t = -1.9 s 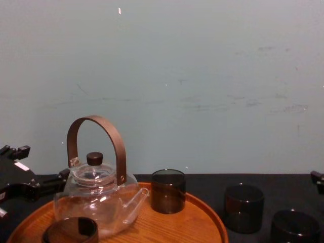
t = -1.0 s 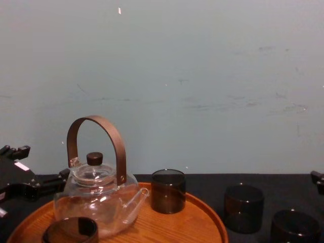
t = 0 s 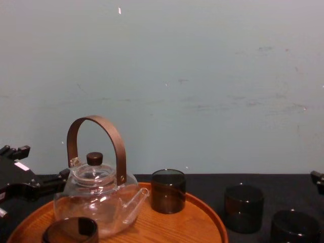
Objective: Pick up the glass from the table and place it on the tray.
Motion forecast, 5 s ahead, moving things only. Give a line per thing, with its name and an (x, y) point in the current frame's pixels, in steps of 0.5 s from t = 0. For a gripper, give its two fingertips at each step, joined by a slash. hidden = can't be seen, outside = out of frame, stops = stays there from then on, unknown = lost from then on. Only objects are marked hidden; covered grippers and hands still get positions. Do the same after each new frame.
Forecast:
right gripper: (313, 177)/(323, 163) (316, 177)/(323, 163) (316, 185)/(323, 170) (312, 204)/(323, 187) (309, 221)/(323, 203) (306, 234)/(323, 215) (301, 240)/(322, 220) (287, 240)/(315, 221) (275, 240)/(305, 221) (270, 239)/(300, 221) (271, 238)/(300, 220)

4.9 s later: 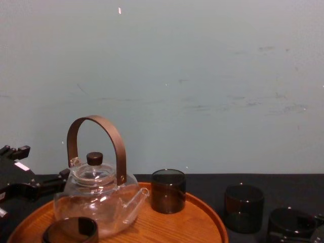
smoky glass cup: (292, 232) (294, 230) (294, 223) (287, 211) (272, 209) (246, 208) (213, 212) (190, 218) (167, 224) (155, 230) (150, 236)
right gripper: (271, 239)/(300, 221) (273, 235)/(301, 219) (273, 226)/(301, 210) (266, 213)/(295, 195) (251, 211)/(279, 191) (223, 211)/(252, 191) (190, 217)/(220, 194) (166, 226)/(197, 202) (142, 235)/(175, 209) (131, 240)/(163, 218) (127, 242)/(159, 228)

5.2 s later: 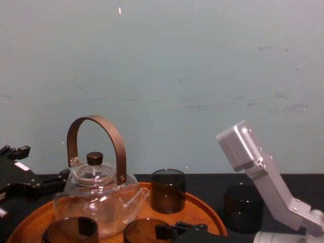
right gripper: (126, 242)/(158, 232) (131, 240)/(164, 222) (136, 236)/(169, 212) (141, 233)/(175, 202) (175, 223)/(207, 193) (205, 214)/(236, 189) (235, 206)/(266, 186) (264, 197)/(295, 183) (259, 195)/(289, 182) (250, 195)/(279, 182) (241, 197)/(271, 183)

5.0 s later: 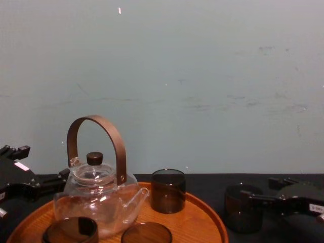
smoky glass cup: (244, 209) (244, 209) (243, 209) (243, 209) (243, 208) (241, 198) (221, 195) (201, 197) (192, 201) (185, 207) (183, 213)
right gripper: (241, 197)/(271, 183) (232, 199)/(260, 184) (228, 201)/(256, 186) (227, 201)/(255, 186) (229, 201)/(255, 186) (228, 189)/(254, 175) (208, 186)/(235, 171) (188, 188)/(215, 172) (178, 194)/(204, 177) (171, 200)/(198, 183) (169, 206)/(196, 188)

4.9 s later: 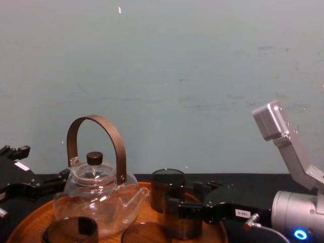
right gripper: (169, 206)/(195, 188) (168, 207)/(196, 188) (170, 200)/(199, 180) (180, 181)/(208, 161) (222, 174)/(250, 155) (271, 169)/(301, 152) (292, 171)/(323, 157) stops

